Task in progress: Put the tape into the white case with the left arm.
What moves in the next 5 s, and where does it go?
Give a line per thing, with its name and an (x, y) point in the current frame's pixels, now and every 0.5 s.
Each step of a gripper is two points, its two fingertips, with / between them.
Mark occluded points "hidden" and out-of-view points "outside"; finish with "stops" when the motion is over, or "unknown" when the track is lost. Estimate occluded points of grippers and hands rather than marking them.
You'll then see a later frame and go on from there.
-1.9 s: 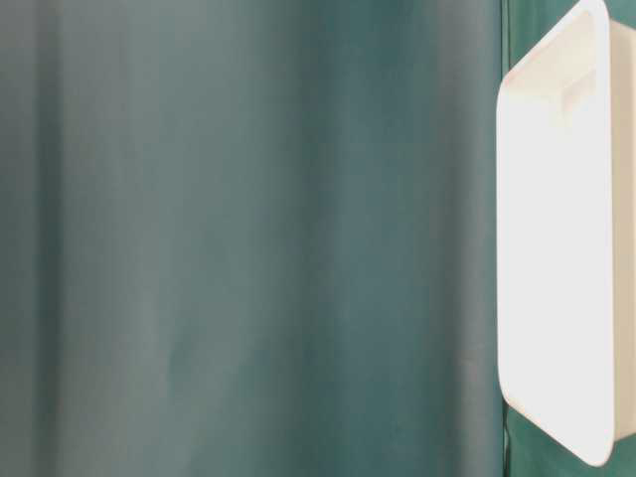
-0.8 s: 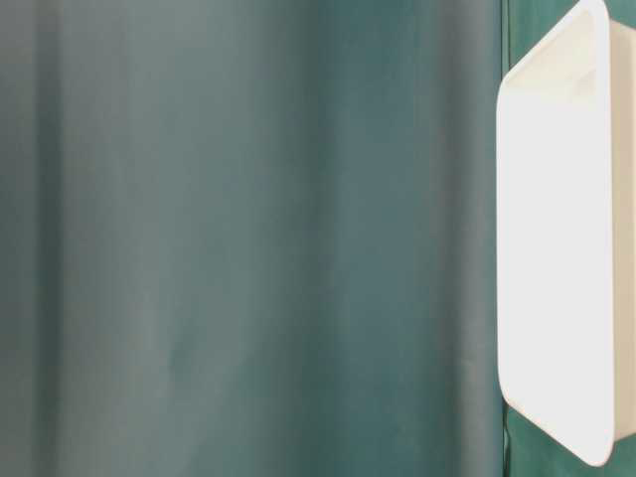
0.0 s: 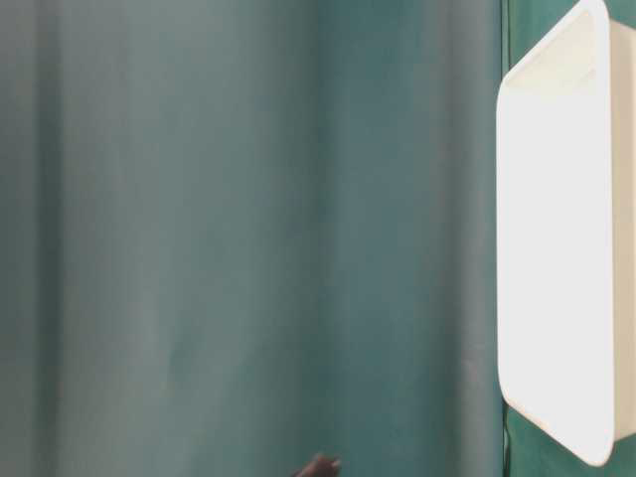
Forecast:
robot's left gripper: (320, 462)/outside (425, 417)/outside (431, 416)/outside (481, 377)/outside (534, 333)/(619, 441) (610, 212)/outside outside outside outside outside outside

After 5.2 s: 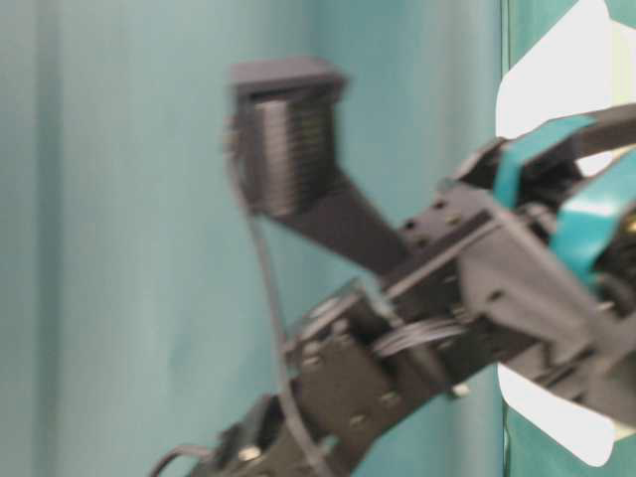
yellow tape roll: hidden hidden (600, 331) (581, 335) (550, 341) (518, 348) (548, 338) (561, 334) stops
robot's left gripper: outside outside (580, 271)/(604, 285) (525, 324)/(540, 328) (474, 342)/(483, 338) (489, 353)/(499, 348) (485, 355)/(507, 345) (480, 356)/(510, 342) (445, 361)/(478, 363) (444, 407)/(478, 444) outside

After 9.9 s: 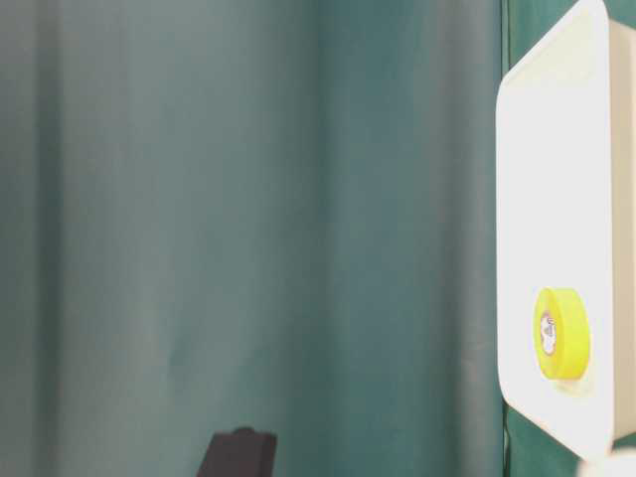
white tape roll: (616, 475) (558, 433) (554, 353) (563, 354) (592, 341) stops
robot's left gripper: outside (525, 412)/(541, 421) (521, 339)/(536, 342) (535, 339)/(550, 341) (526, 343)/(575, 349) (502, 352)/(548, 359) (464, 395)/(512, 419) (470, 443)/outside outside outside outside

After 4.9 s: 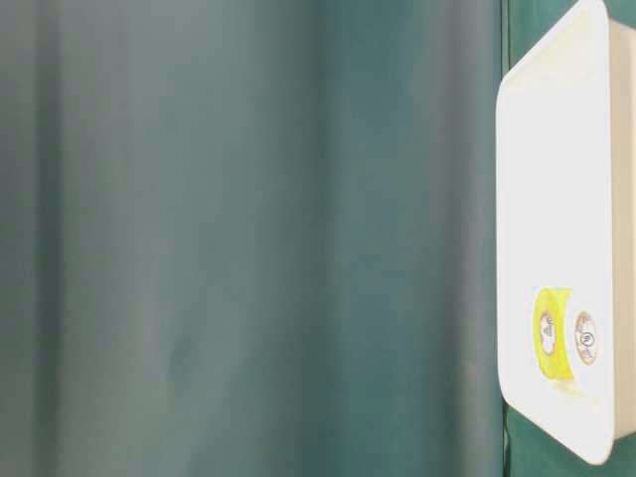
robot's left gripper: outside outside (480, 474)/outside (518, 312)/(578, 345) (565, 213)/outside (609, 125)/outside outside outside outside outside outside

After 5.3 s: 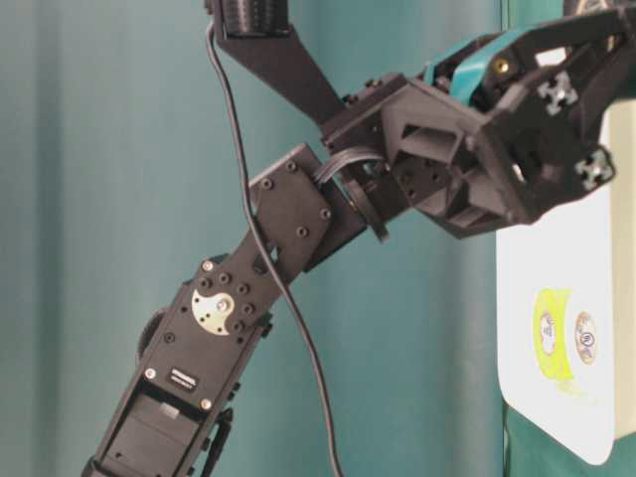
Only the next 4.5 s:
black tape roll: (611, 32) (565, 88) (563, 99) (561, 111) (590, 111) stops
robot's left gripper: (611, 7)/outside (561, 72)/(581, 68) (526, 103)/(541, 99) (532, 103)/(551, 97) (518, 105)/(573, 88) (477, 122)/(533, 116) (413, 222)/(461, 238) (393, 302)/(431, 332) (389, 401)/(419, 464) (403, 427)/outside

